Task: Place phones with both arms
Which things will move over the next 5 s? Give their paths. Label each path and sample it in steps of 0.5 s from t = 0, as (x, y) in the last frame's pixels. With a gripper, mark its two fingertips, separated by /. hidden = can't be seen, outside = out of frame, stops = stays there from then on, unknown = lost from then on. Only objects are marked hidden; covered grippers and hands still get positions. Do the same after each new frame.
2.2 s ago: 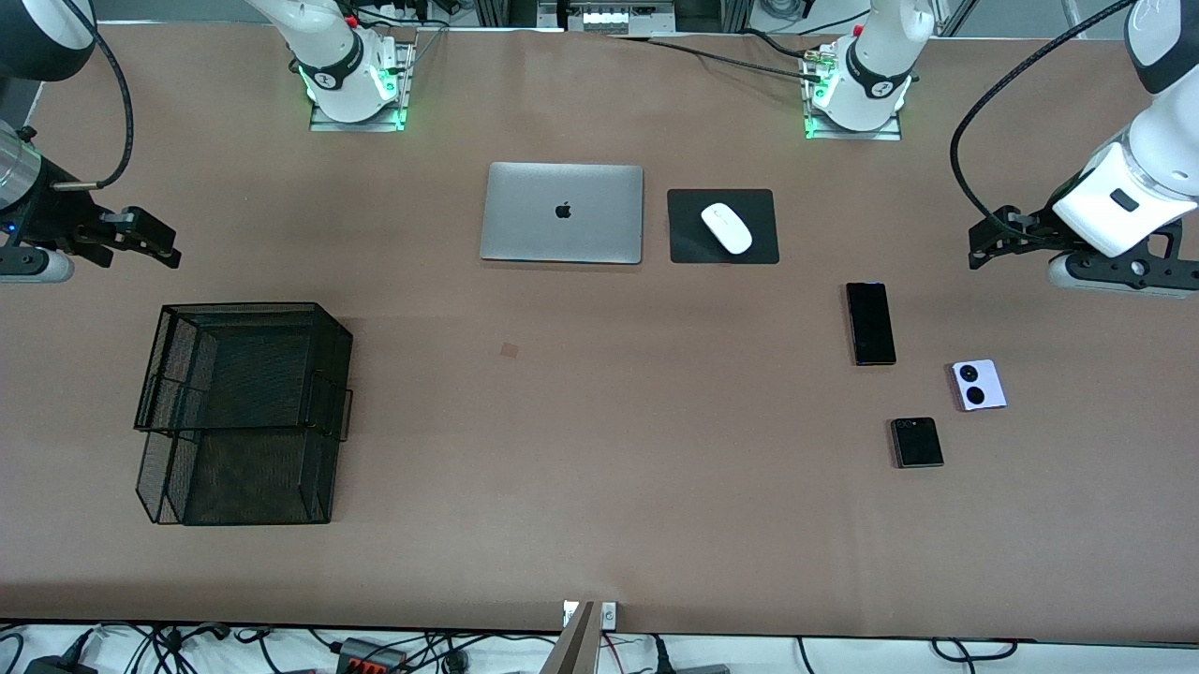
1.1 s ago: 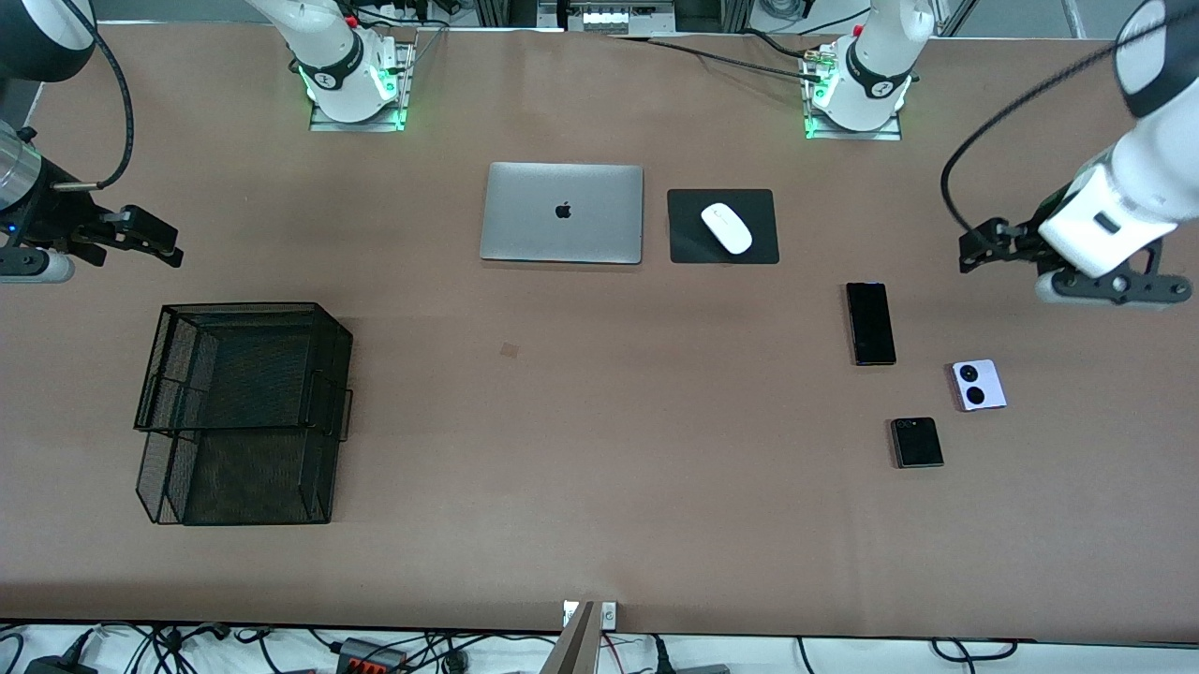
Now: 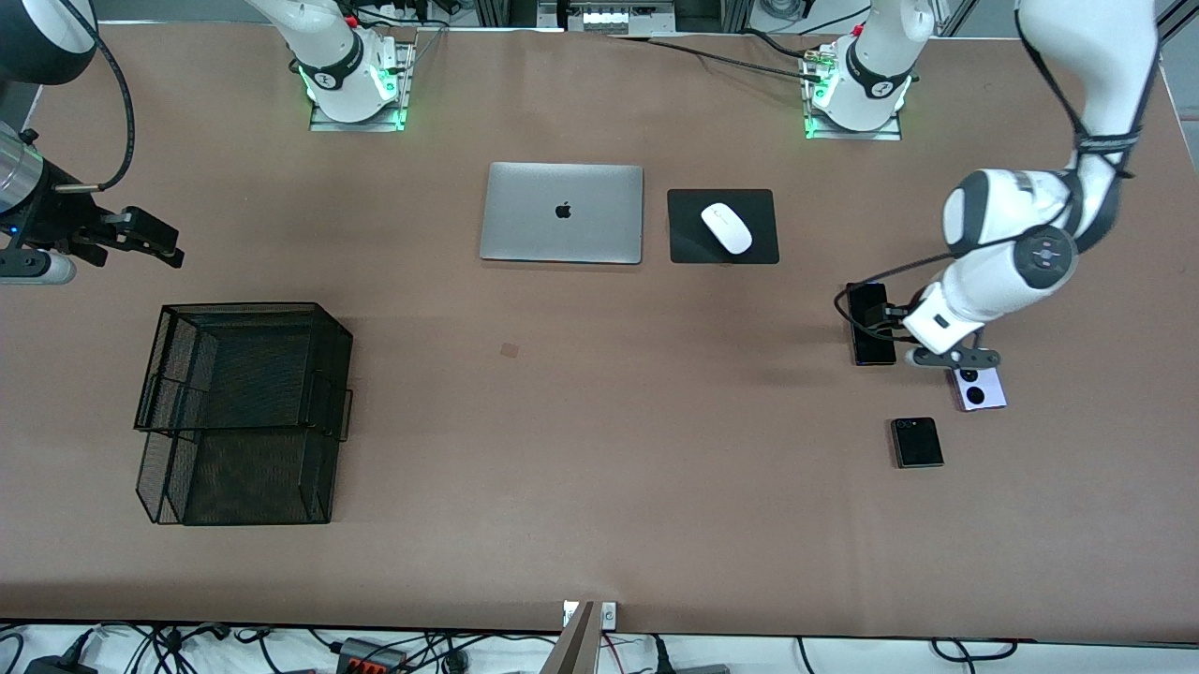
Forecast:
long black phone: (869, 324) (869, 324) (869, 324) (870, 327) (819, 331) (692, 340) (611, 350) (599, 354) stops
robot's left gripper: (870, 329)/(921, 331) (848, 330)/(894, 331) (846, 331)/(891, 333) (852, 338)/(890, 339) (817, 333)/(859, 340) (648, 349)/(688, 357) (577, 353)/(615, 359) (583, 359)/(630, 365) (719, 379)/(771, 378) (856, 412)/(911, 411) (896, 445)/(949, 446)
robot's right gripper: (106, 261)/(176, 262) (106, 266)/(176, 267) (116, 271)/(185, 272) (128, 275)/(197, 275) (150, 292)/(217, 290) (186, 326)/(250, 322) (233, 335)/(295, 327) (256, 336)/(318, 326) (316, 345)/(376, 329) (464, 348)/(518, 329) (547, 360)/(597, 348)

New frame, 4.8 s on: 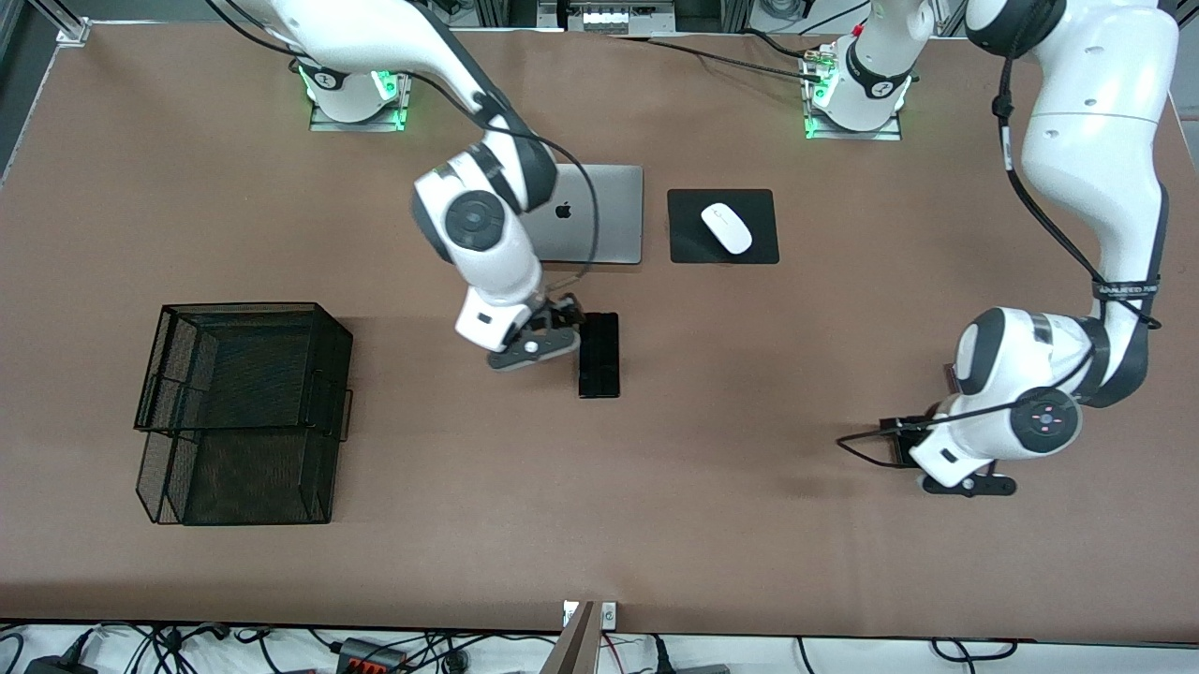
long black phone: (599, 354) (599, 354) (599, 354) (600, 354) (597, 356) (535, 364) (474, 372) (416, 378) hidden hidden hidden
small black folded phone: (916, 442) (916, 442) (916, 442) (916, 442) (910, 435) (830, 413) (751, 392) (658, 373) (586, 352) (570, 337) (572, 339)
robot's left gripper: (890, 431)/(944, 432) (889, 444)/(941, 446) (888, 444)/(939, 445) (891, 445)/(934, 446) (893, 438)/(936, 440) (850, 419)/(894, 423) (754, 392)/(797, 398) (638, 373)/(679, 380) (567, 352)/(606, 357) (550, 335)/(589, 341) (564, 352)/(611, 357)
robot's right gripper: (519, 351)/(570, 335) (566, 367)/(615, 357) (578, 370)/(625, 361) (578, 370)/(625, 360) (579, 370)/(622, 358) (572, 369)/(612, 360) (450, 395)/(498, 397) (382, 382)/(432, 384) (261, 372)/(315, 372) (215, 363)/(267, 362) (226, 381)/(276, 380)

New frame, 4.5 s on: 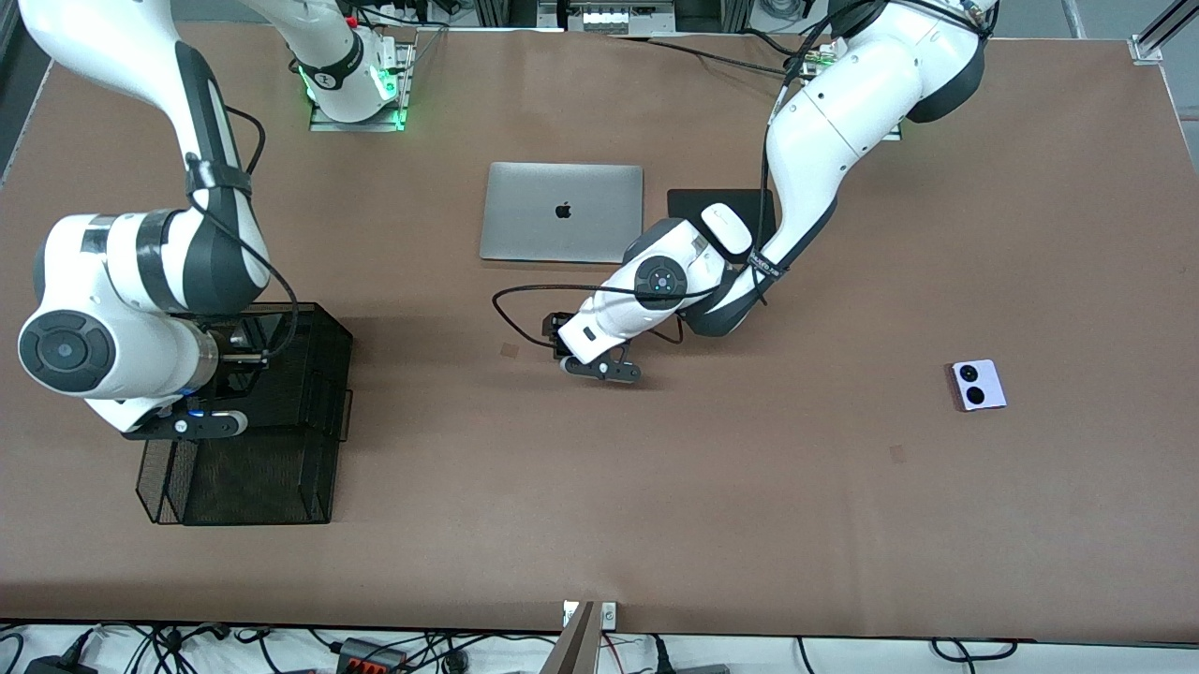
lilac folded phone: (978, 384) (978, 384) (978, 384) hidden (978, 384) (978, 384) (978, 384) (977, 384) (976, 384) (959, 382) (926, 383)
robot's left gripper: (550, 335)/(588, 341) (562, 351)/(609, 356) (721, 394)/(773, 389) (860, 409)/(914, 405) (943, 396)/(996, 390) (952, 386)/(1003, 379) (952, 388)/(1002, 382) (953, 390)/(1000, 385) (956, 389)/(998, 387) (934, 386)/(976, 385) (899, 388)/(941, 389)
robot's right gripper: (215, 362)/(268, 362) (225, 380)/(276, 380) (238, 377)/(287, 376) (242, 375)/(297, 375) (238, 388)/(300, 385) (378, 381)/(435, 366) (526, 362)/(577, 346) (548, 356)/(597, 346) stops

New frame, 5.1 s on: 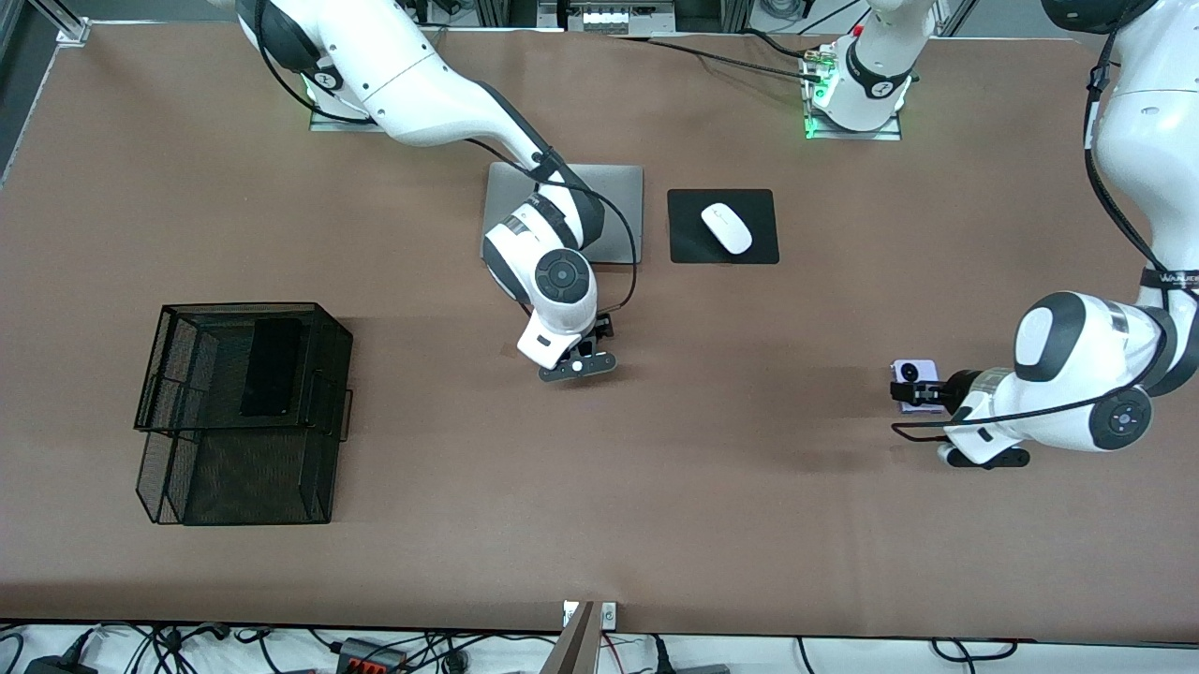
small black folded phone: hidden hidden (429, 380) hidden (195, 380) (195, 382) stops
lilac folded phone: (918, 384) (846, 376) (774, 369) (651, 353) (590, 335) stops
robot's left gripper: (892, 388)/(934, 389) (866, 386)/(908, 388) (762, 370)/(805, 376) (629, 354)/(670, 360) (571, 332)/(611, 336) (570, 335)/(616, 340) (676, 366)/(730, 367) (803, 386)/(862, 398) (881, 321)/(951, 334) (950, 286)/(1021, 301) (975, 279)/(1047, 289)
robot's right gripper: (548, 348)/(592, 340) (549, 351)/(588, 344) (443, 379)/(491, 378) (286, 378)/(336, 382) (173, 377)/(224, 384) (179, 382)/(227, 387) (160, 387)/(218, 393) (259, 399)/(320, 394) (462, 376)/(517, 371) (547, 357)/(596, 350) (562, 343)/(610, 336)

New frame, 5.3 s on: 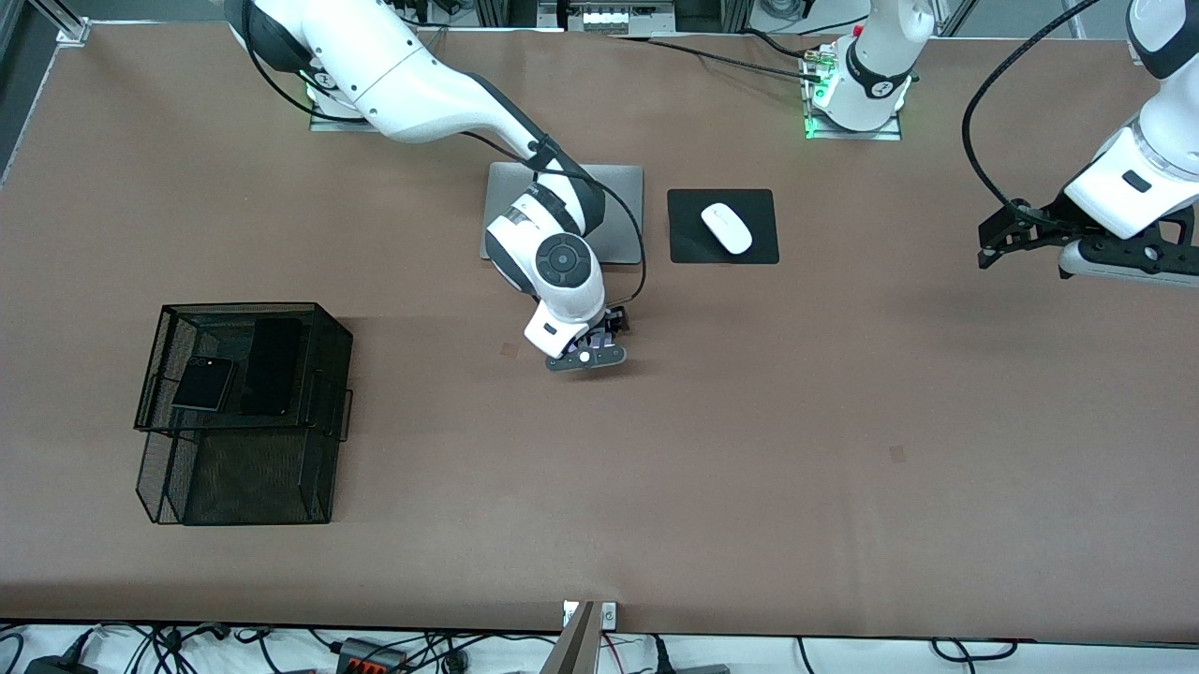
lilac folded phone: (590, 331) (590, 331) (592, 335) (591, 339) (509, 373) (410, 403) (262, 427) (225, 459) (221, 470) (236, 459) (236, 457)
robot's right gripper: (562, 341)/(610, 334) (563, 340)/(610, 336) (565, 344)/(613, 341) (569, 347)/(610, 344) (519, 388)/(566, 389) (370, 409)/(424, 412) (226, 436)/(286, 437) (190, 470)/(246, 473) (190, 479)/(243, 483) (207, 470)/(264, 471) (146, 482)/(215, 485)

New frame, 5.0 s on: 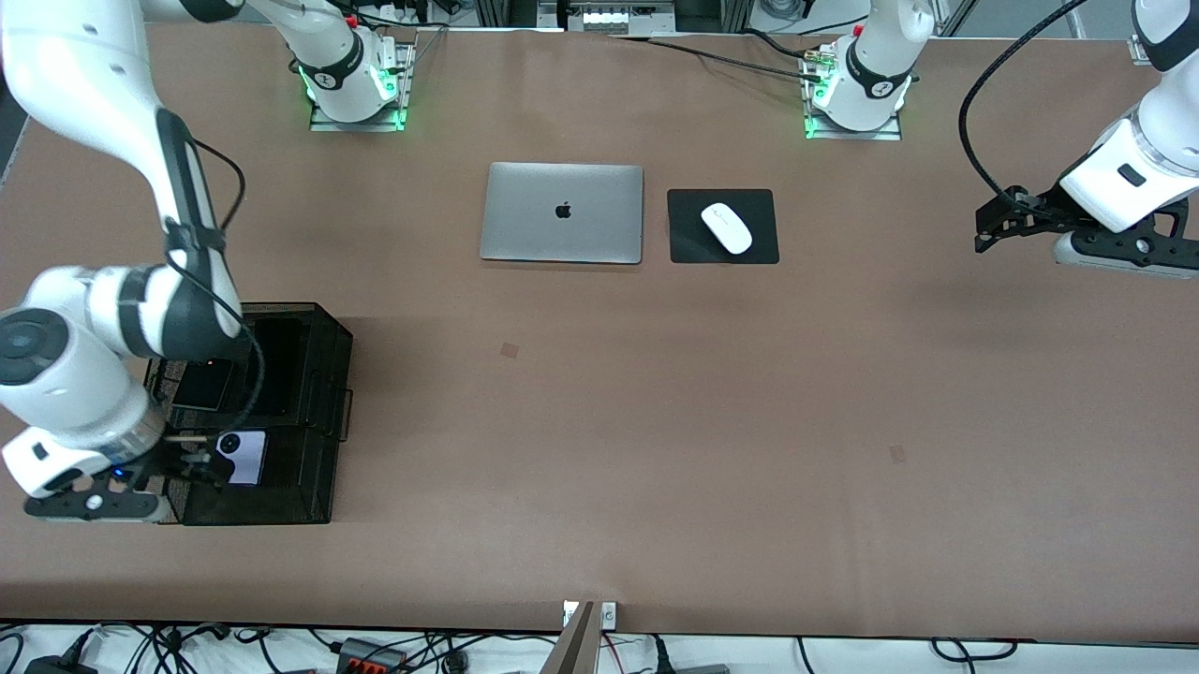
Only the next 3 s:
robot's right gripper: (148, 485)/(217, 488) (131, 396)/(200, 404) (73, 328)/(147, 338) (37, 297)/(110, 304) (69, 267)/(140, 272) (81, 253)/(152, 257) (82, 253)/(153, 256)

